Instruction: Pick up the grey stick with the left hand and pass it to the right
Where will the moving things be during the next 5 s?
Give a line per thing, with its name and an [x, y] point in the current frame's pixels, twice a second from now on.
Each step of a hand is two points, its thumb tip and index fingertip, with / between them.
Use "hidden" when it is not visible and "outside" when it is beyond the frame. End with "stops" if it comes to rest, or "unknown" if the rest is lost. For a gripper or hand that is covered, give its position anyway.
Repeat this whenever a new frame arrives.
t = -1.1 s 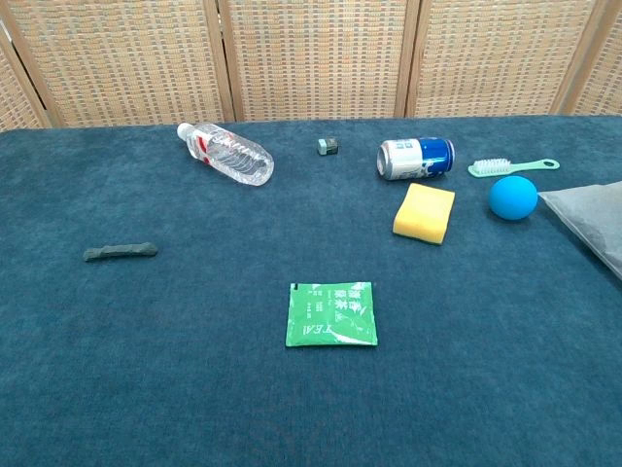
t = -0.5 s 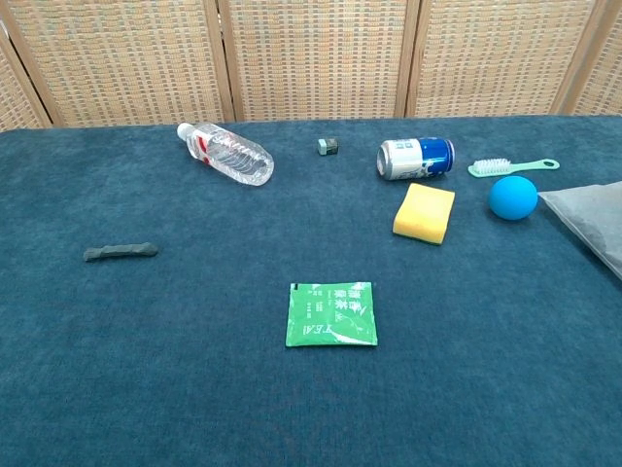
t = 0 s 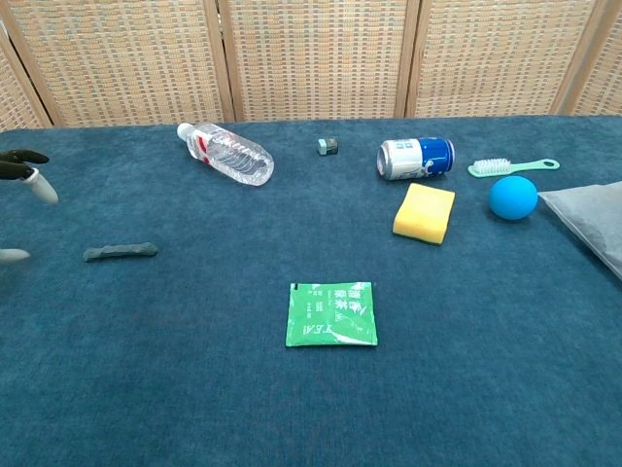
grey clay stick: [121, 251] [121, 251] [121, 251] [122, 251] [122, 251] [122, 251] [121, 245] [140, 225] [219, 189] [345, 150] [407, 150]
left robot hand: [27, 255]/[54, 201] [99, 261]/[111, 239] [98, 256]/[108, 237] [102, 261]/[109, 245] [105, 259]/[111, 245] [107, 256]/[110, 246] [107, 250]/[108, 241] [124, 231]/[126, 221] [202, 202]/[204, 190] [330, 170]/[329, 157] [390, 170]/[388, 157]
right robot hand: outside outside outside outside outside outside outside outside outside [620, 126]/[615, 60] [526, 139]/[489, 76]

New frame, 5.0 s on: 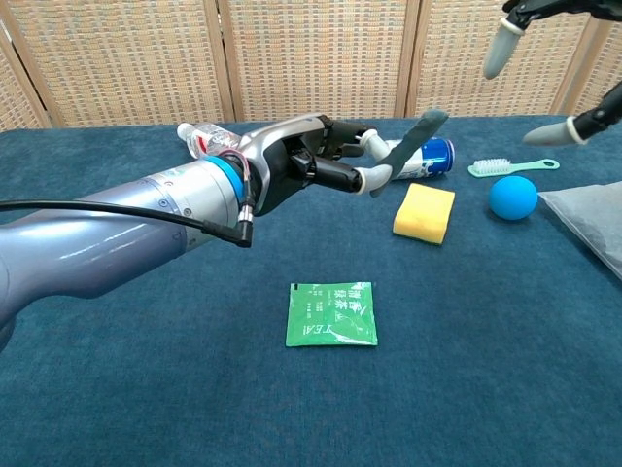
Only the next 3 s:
grey clay stick: [407, 150] [426, 149] [433, 151] [439, 145] [440, 140] [463, 136] [496, 145]
left robot hand: [390, 170]/[388, 157] [408, 168]/[406, 157] [416, 169]/[414, 158] [424, 165]/[421, 154] [417, 161]/[417, 150] [335, 150]/[335, 142] [204, 131]/[206, 126]
right robot hand: [526, 139]/[489, 76] [472, 141]/[452, 105] [459, 136]/[448, 114] [458, 132]/[449, 116] [461, 127]/[453, 116] [495, 108]/[487, 99] [528, 111]/[521, 104]

